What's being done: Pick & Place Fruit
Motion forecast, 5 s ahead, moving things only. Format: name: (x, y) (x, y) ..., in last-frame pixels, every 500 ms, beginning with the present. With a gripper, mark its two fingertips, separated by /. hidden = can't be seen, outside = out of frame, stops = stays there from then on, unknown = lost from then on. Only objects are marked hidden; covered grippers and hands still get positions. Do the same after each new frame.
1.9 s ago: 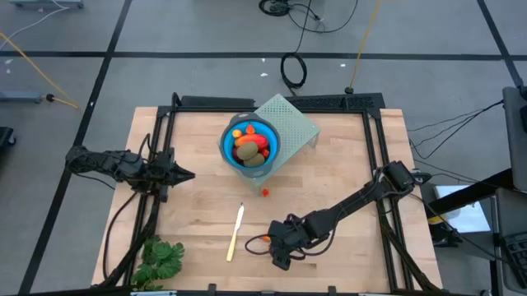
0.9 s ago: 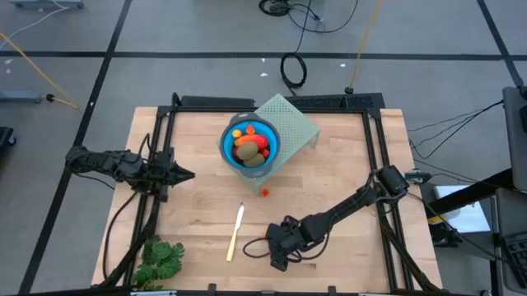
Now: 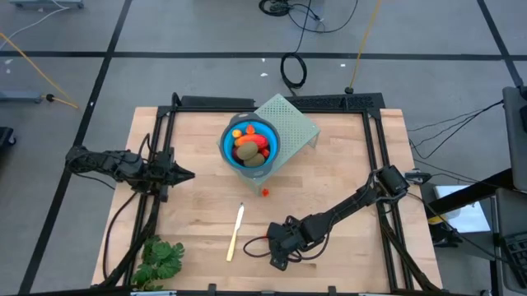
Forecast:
dark red plum: hidden (273, 238) (273, 231) (269, 173) (267, 154) (265, 134) (262, 128) (259, 130) (260, 133) (263, 133) (265, 132)
right gripper: (273, 233)/(276, 244) (273, 232)/(276, 243) (273, 225)/(275, 237) (270, 168)/(269, 180) (268, 148)/(268, 160) (267, 128)/(266, 140) (264, 122)/(263, 134) (261, 125)/(260, 136) (261, 124)/(260, 140) (262, 122)/(260, 140) (258, 130)/(258, 148)

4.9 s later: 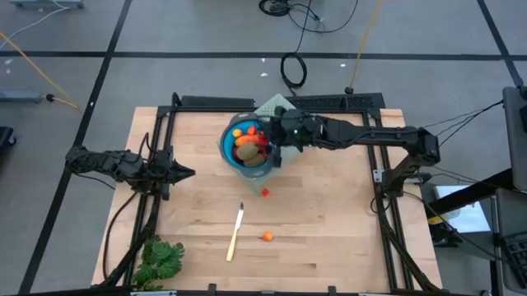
right gripper: (259, 124)/(258, 143) (258, 153)/(257, 166) (254, 185)/(254, 187) (256, 207)/(257, 210) (259, 230)/(260, 233) (261, 252)/(263, 256) (262, 244)/(265, 250) (263, 237)/(266, 245) (262, 232)/(266, 243) stops

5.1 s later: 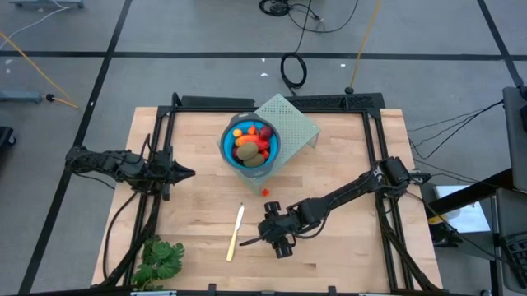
small orange cherry: hidden hidden hidden hidden hidden hidden hidden hidden (271, 231) (265, 226) (259, 210)
right gripper: (263, 229)/(267, 240) (263, 229)/(267, 241) (263, 230)/(267, 241) (263, 230)/(268, 242) (265, 231)/(268, 241) (265, 231)/(269, 241) (266, 231)/(270, 240) (268, 229)/(271, 238) (265, 227)/(269, 237) (259, 222)/(262, 233) (254, 204)/(255, 216)

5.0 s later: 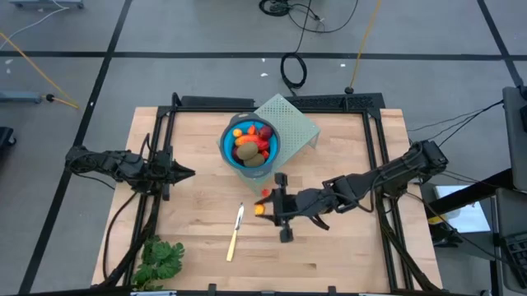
small orange cherry: (259, 210) (255, 179) (259, 156) (267, 146) (268, 147) (268, 149) (268, 151) stops
right gripper: (254, 204)/(255, 216) (251, 173)/(251, 185) (259, 151)/(257, 163) (265, 140)/(264, 151) (268, 141)/(266, 152) (267, 142)/(266, 155) (266, 146)/(267, 157) (263, 147)/(265, 159) (263, 148)/(265, 160) (262, 146)/(263, 160) (261, 149)/(261, 162)

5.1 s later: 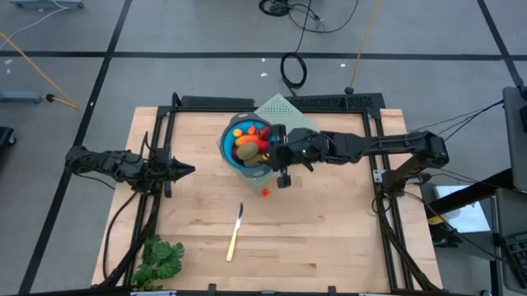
right gripper: (260, 150)/(260, 164) (258, 177)/(258, 180) (263, 199)/(263, 201) (274, 211)/(274, 213) (282, 208)/(282, 211) (290, 205)/(290, 208) (287, 197)/(286, 202) (285, 192)/(284, 198) (284, 188)/(283, 196) (282, 185)/(282, 196) (282, 184)/(282, 197)

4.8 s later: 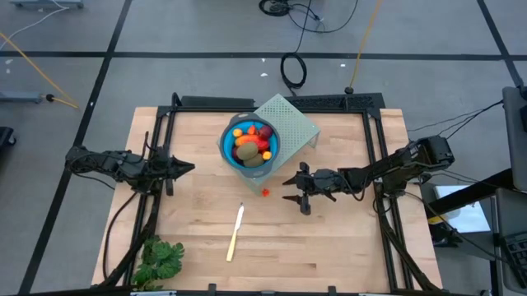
right gripper: (282, 184)/(282, 197) (282, 184)/(282, 197) (275, 186)/(274, 198) (270, 186)/(268, 198) (268, 185)/(266, 197) stops

